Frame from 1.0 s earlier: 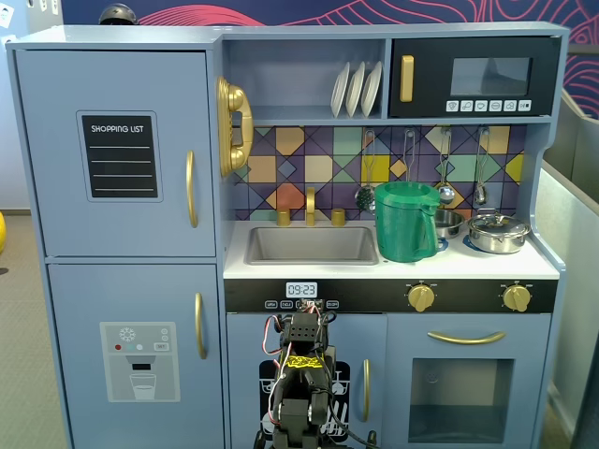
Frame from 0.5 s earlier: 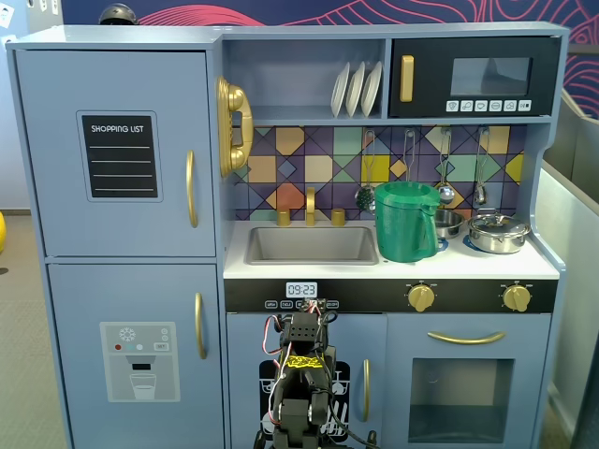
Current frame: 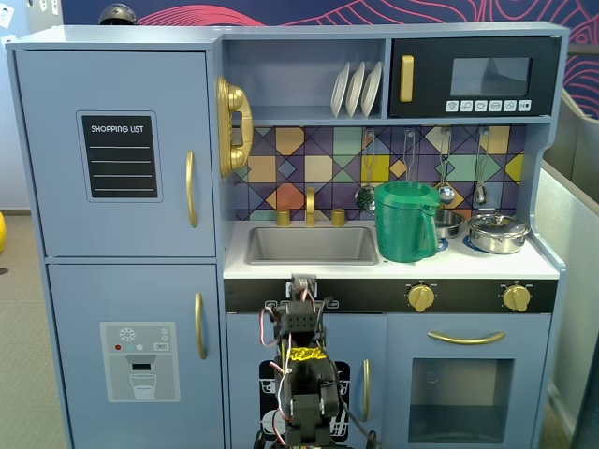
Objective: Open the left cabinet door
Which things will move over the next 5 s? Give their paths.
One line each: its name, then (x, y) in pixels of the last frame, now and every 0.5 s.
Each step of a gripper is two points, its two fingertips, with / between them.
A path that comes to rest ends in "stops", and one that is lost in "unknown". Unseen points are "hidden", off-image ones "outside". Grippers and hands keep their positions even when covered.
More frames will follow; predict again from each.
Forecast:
blue cabinet door with shopping list: (120, 154) (120, 154) (120, 154) (120, 154) (120, 154) (118, 156) (116, 159) (108, 164) (105, 165) (105, 165) (98, 168)
black robot gripper: (299, 285)/(304, 284) (254, 249)/(259, 249) (209, 213)/(214, 214) (190, 205)/(213, 197) (180, 203)/(206, 194) (166, 209)/(190, 198) (150, 217)/(173, 204) (138, 229)/(160, 212) (158, 221)/(179, 203) (190, 210)/(212, 195) (171, 222)/(193, 204)

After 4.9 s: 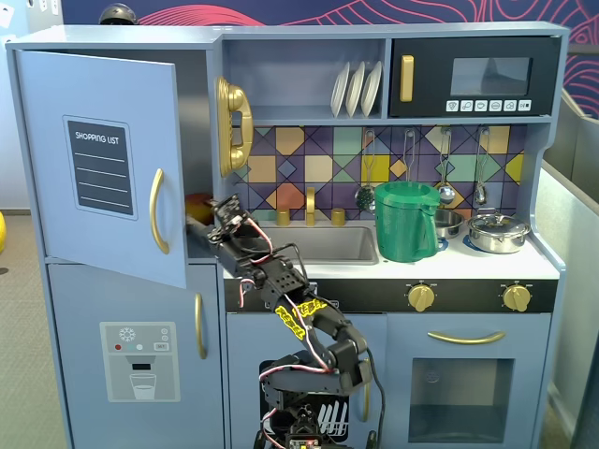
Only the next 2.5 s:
blue cabinet door with shopping list: (104, 166) (75, 177) stops
black robot gripper: (184, 217)/(208, 200) (118, 243)/(134, 221) (241, 224)/(246, 221) (297, 254)/(302, 254) (298, 282)/(304, 281) (299, 309)/(305, 309)

